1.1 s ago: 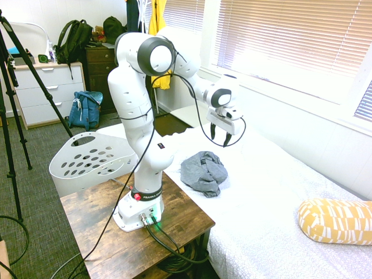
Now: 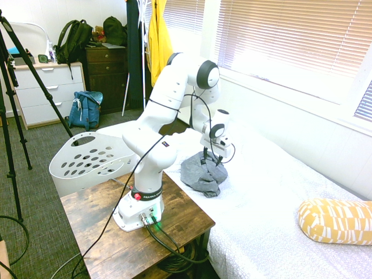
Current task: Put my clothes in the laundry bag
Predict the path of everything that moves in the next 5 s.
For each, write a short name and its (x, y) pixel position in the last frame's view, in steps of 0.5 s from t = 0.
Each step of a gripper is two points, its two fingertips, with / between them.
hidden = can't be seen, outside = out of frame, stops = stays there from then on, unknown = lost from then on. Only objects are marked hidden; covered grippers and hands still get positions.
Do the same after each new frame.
gray shirt: (204, 173) (204, 175) (204, 175) (204, 175) (203, 174) (203, 168) (202, 161) (179, 145) hidden (106, 134) (98, 158)
gripper: (217, 166)/(206, 160) (209, 188)/(200, 182) (209, 188)/(200, 182) (208, 186)/(202, 182) (205, 185)/(203, 183) (204, 184)/(204, 183) (205, 156)/(205, 155) (178, 122)/(177, 122) (139, 96)/(138, 95) (101, 107)/(100, 106) (92, 148)/(91, 148)

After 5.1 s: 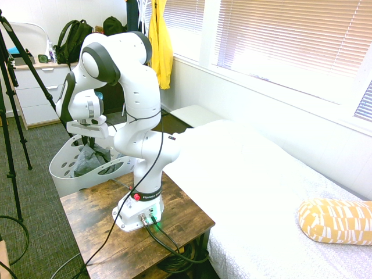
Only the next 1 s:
gripper: (93, 151)/(91, 150) (100, 149)/(95, 148) (157, 135)/(147, 132)

